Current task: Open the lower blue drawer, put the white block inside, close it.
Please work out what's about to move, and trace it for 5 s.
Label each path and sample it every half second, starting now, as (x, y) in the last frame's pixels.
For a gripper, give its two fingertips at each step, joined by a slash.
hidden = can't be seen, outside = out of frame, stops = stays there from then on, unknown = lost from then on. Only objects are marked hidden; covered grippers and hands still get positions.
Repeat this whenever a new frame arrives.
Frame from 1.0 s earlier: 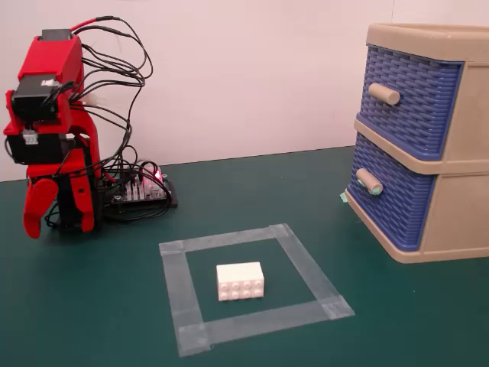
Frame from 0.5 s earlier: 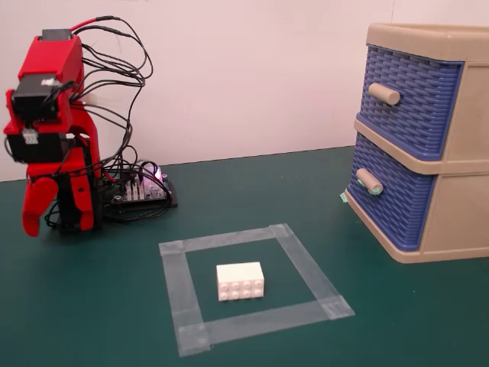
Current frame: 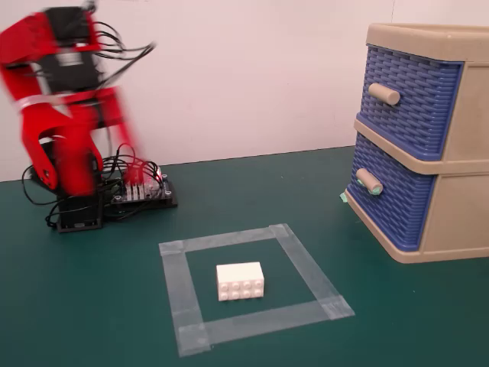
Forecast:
blue drawer with green-marked handle: (422, 185) (422, 185) (422, 185) (422, 185) (413, 184) (368, 191) stops
red robot gripper: (81, 194)/(138, 176) (208, 194)/(244, 165) (336, 193)/(351, 154) (364, 190)/(371, 167) (353, 189)/(361, 168) (297, 210)/(312, 186) (156, 210)/(202, 181) (186, 228)/(213, 212) (248, 265)/(261, 245) (238, 293)/(252, 268) (233, 300)/(251, 272)

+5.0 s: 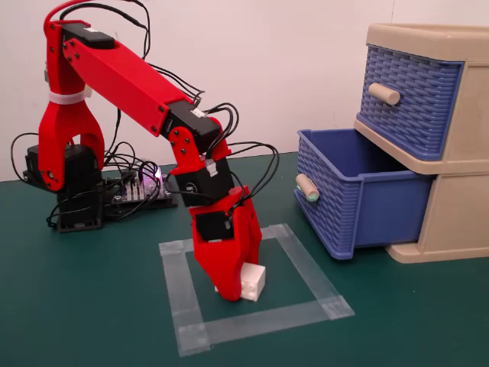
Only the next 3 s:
white block: (241, 280) (242, 198) (339, 123) hidden hidden hidden hidden
blue drawer with green-marked handle: (368, 191) (368, 191) (368, 191) (368, 191) (377, 190) (408, 186) (422, 185)
red robot gripper: (232, 300)/(251, 272) (224, 219)/(254, 180) (328, 143)/(352, 109) (282, 103)/(315, 71) (275, 153)/(314, 131) (306, 172)/(344, 150) (106, 198)/(154, 194)

